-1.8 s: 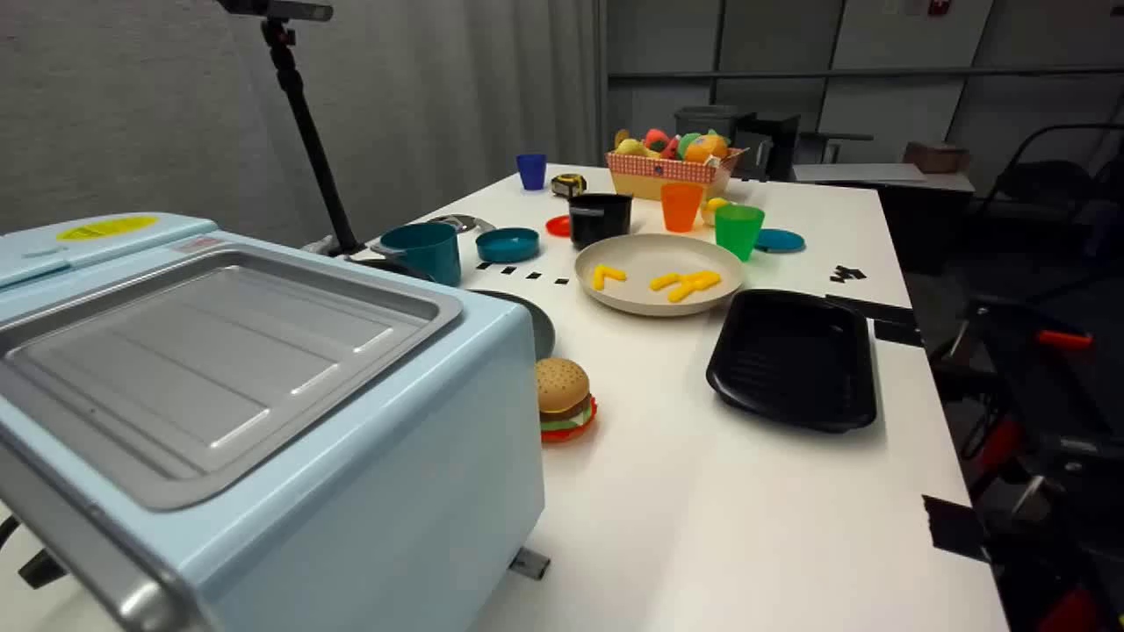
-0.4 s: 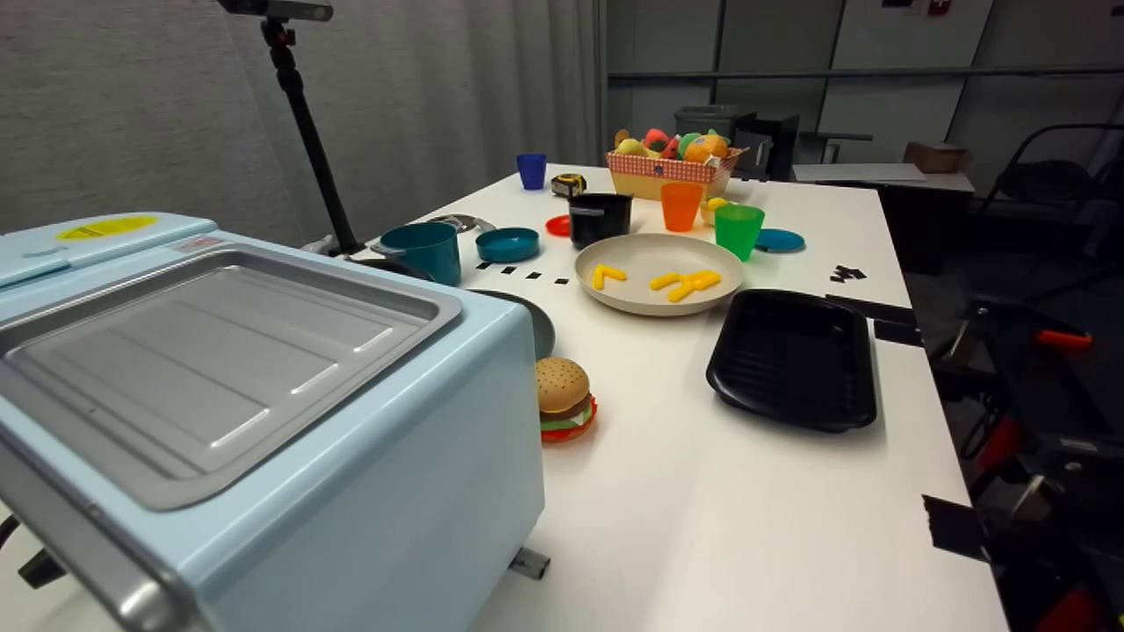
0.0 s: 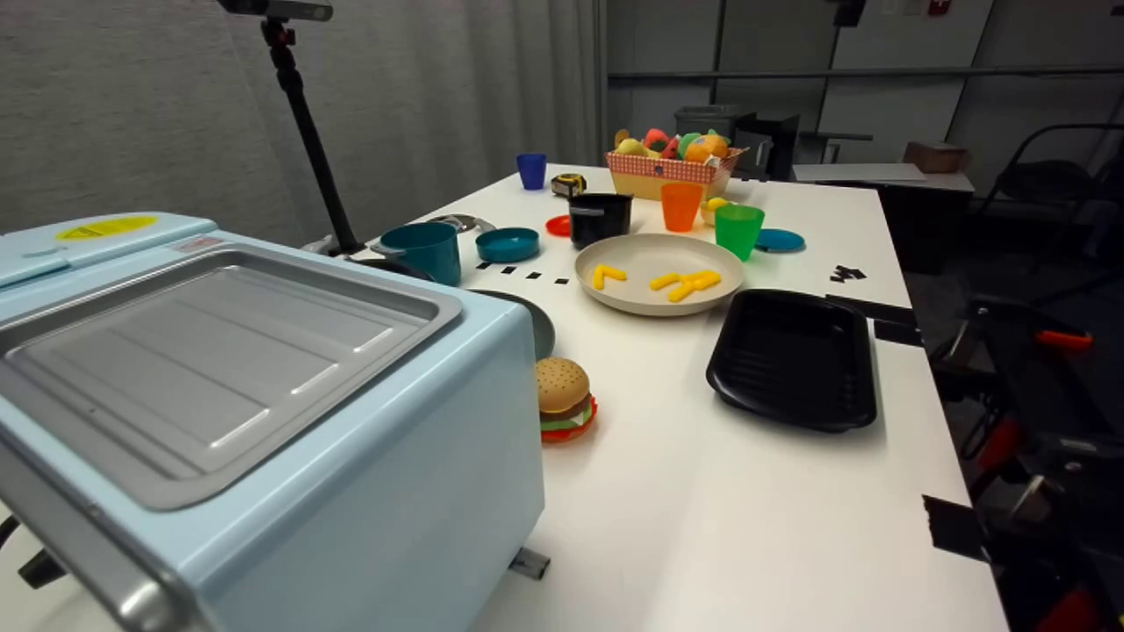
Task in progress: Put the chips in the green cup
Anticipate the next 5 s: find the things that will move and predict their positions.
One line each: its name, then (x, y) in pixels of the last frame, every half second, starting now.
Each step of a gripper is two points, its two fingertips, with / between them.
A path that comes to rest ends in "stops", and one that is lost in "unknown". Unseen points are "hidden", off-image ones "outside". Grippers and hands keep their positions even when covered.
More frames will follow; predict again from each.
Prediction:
gripper: (848, 22)/(843, 1) (816, 48)/(796, 44) (813, 55)/(792, 52) (778, 97)/(752, 99) (732, 130)/(715, 136) (710, 146)/(698, 153) (707, 150)/(698, 158) (696, 171)/(707, 181) (682, 197)/(709, 205) (681, 198)/(708, 205) (683, 203)/(718, 214)

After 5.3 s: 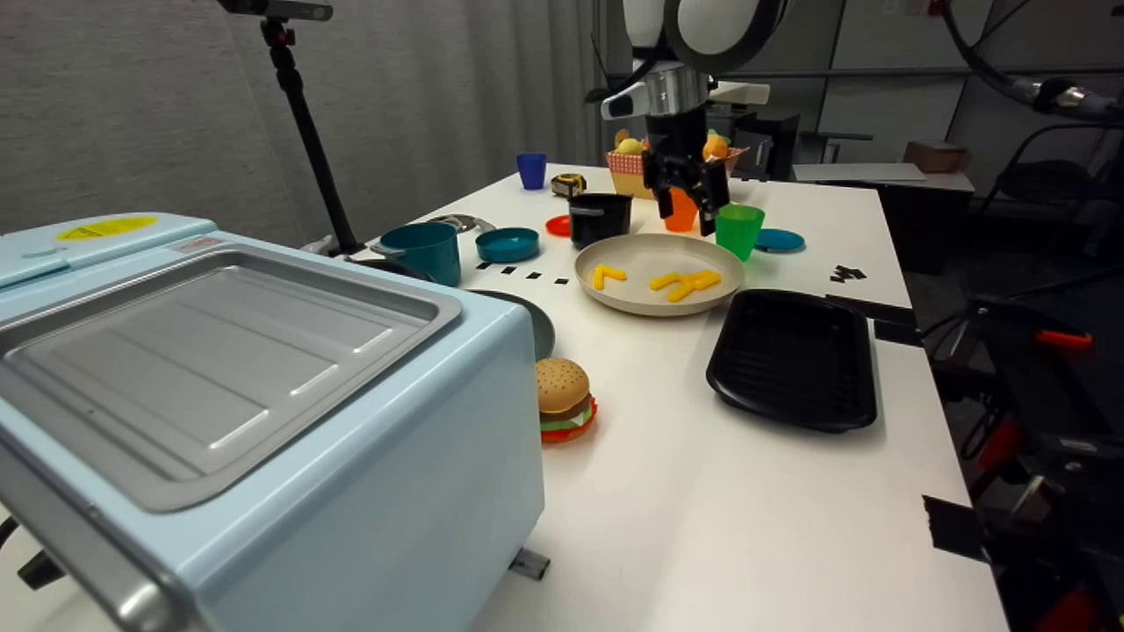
yellow toy chip: (666, 281) (666, 281) (666, 281) (666, 281) (666, 281) (669, 283) (670, 275) (672, 241) (687, 197) (711, 179) (729, 184)
yellow toy chip: (681, 291) (681, 291) (681, 291) (681, 291) (681, 291) (679, 291) (673, 279) (673, 245) (688, 202) (713, 184) (731, 188)
gripper: (668, 216)/(707, 232) (650, 241)/(691, 260) (651, 254)/(696, 272) (660, 271)/(707, 287) (662, 279)/(710, 293) (669, 284)/(690, 290) (669, 280)/(685, 285) (669, 238)/(684, 243) (689, 192)/(703, 196) (716, 175)/(729, 180) (736, 181)/(749, 185)

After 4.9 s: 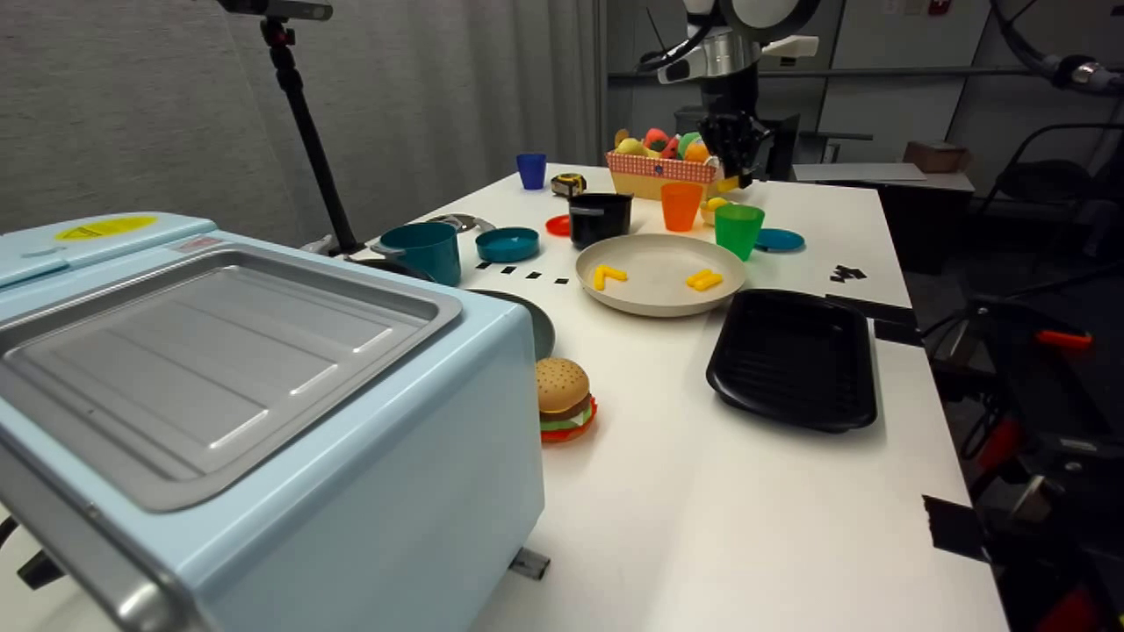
gripper: (731, 180)/(744, 184) (743, 182)/(757, 187) (733, 176)/(770, 187) (705, 180)/(748, 194) (684, 203)/(730, 218) (684, 238)/(732, 252) (687, 254)/(736, 268) (690, 264)/(739, 278) (683, 268)/(732, 281) (684, 270)/(713, 279) (690, 270)/(703, 274)

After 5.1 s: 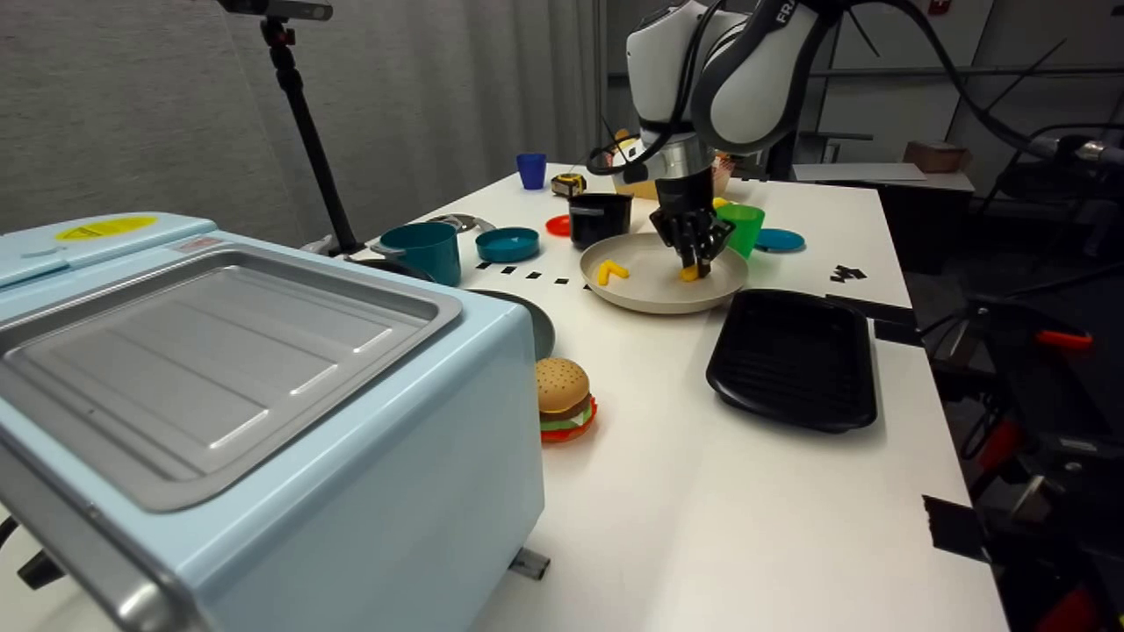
yellow toy chip: (690, 270) (677, 242) (683, 207) (707, 189) (727, 188) hidden hidden hidden hidden hidden hidden
yellow toy chip: (694, 274) (681, 244) (687, 209) (710, 193) (731, 191) hidden hidden hidden hidden hidden hidden
gripper: (690, 269)/(703, 273) (678, 242)/(691, 246) (683, 204)/(695, 208) (710, 185)/(722, 190) (732, 188)/(743, 192) (725, 186)/(755, 197) (700, 180)/(740, 198) (655, 192)/(691, 213) (616, 215)/(647, 238) (603, 225)/(621, 253) (602, 228)/(617, 257)

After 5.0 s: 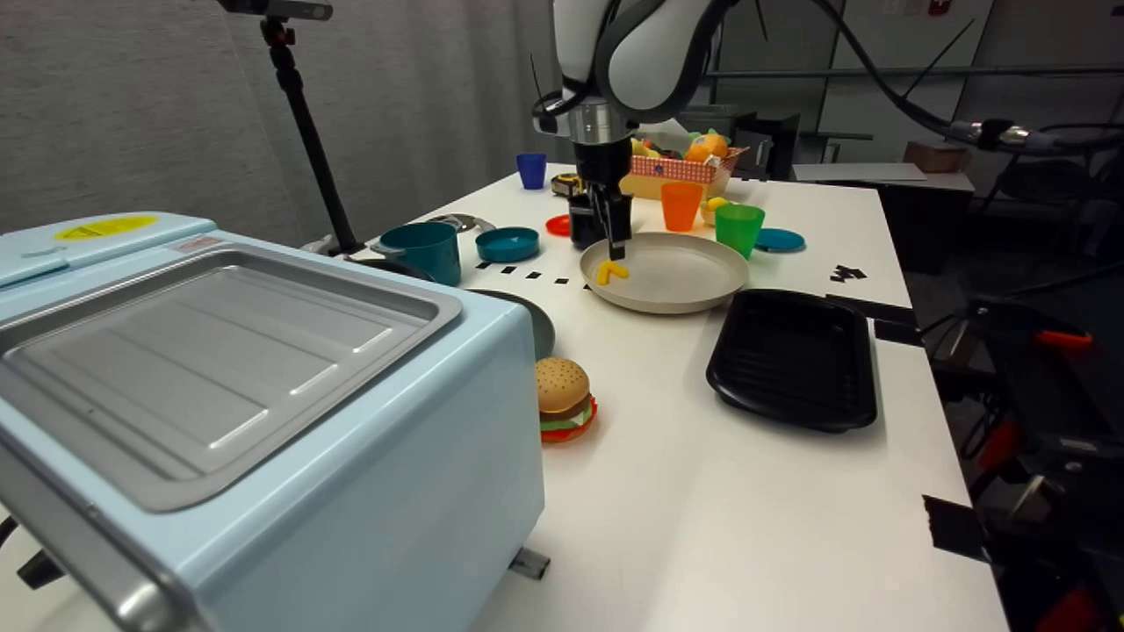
gripper: (602, 228)/(617, 257) (603, 227)/(613, 258) (615, 230)/(608, 263) (633, 239)/(612, 272) (636, 243)/(606, 272) (632, 243)/(596, 267) (637, 251)/(600, 273) stops

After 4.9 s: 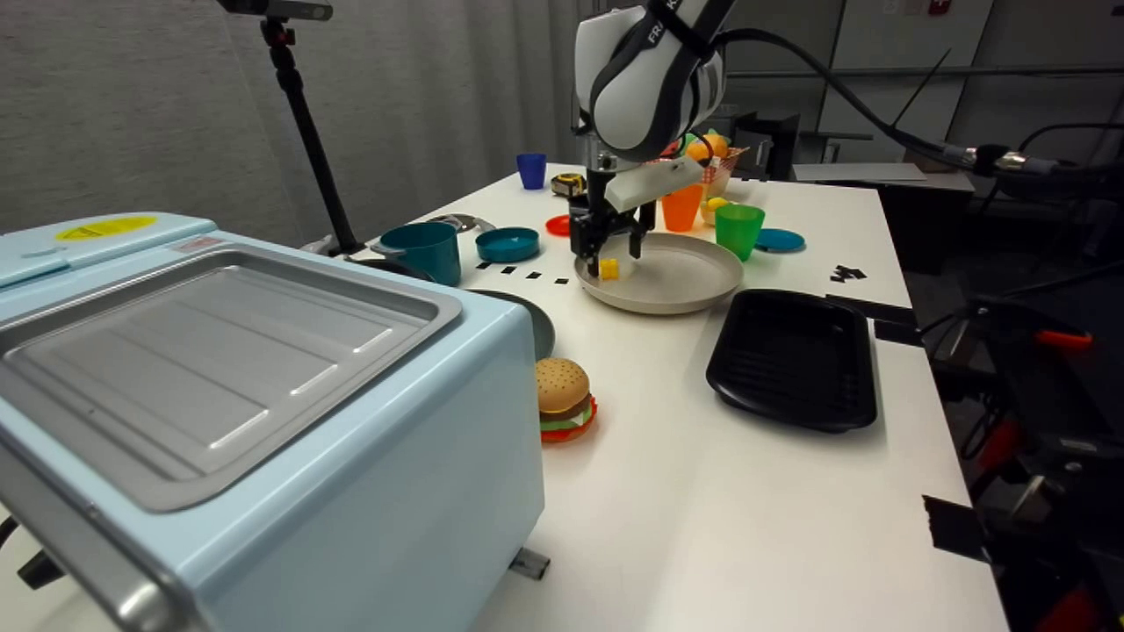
yellow toy chip: (604, 270) (608, 268) (618, 267) (623, 254) (629, 241) (669, 211) (709, 188) (735, 186) (745, 191) hidden hidden
yellow toy chip: (613, 269) (615, 268) (623, 265) (629, 252) (634, 239) (675, 210) (715, 186) (740, 185) (752, 191) hidden hidden
gripper: (633, 256)/(595, 273) (627, 262)/(601, 272) (620, 263)/(608, 268) (617, 258)/(604, 263) (629, 237)/(617, 243) (672, 205)/(661, 211) (709, 184)/(698, 191) (734, 182)/(723, 190) (747, 182)/(731, 194) (757, 170)/(722, 198) (758, 169)/(721, 198)

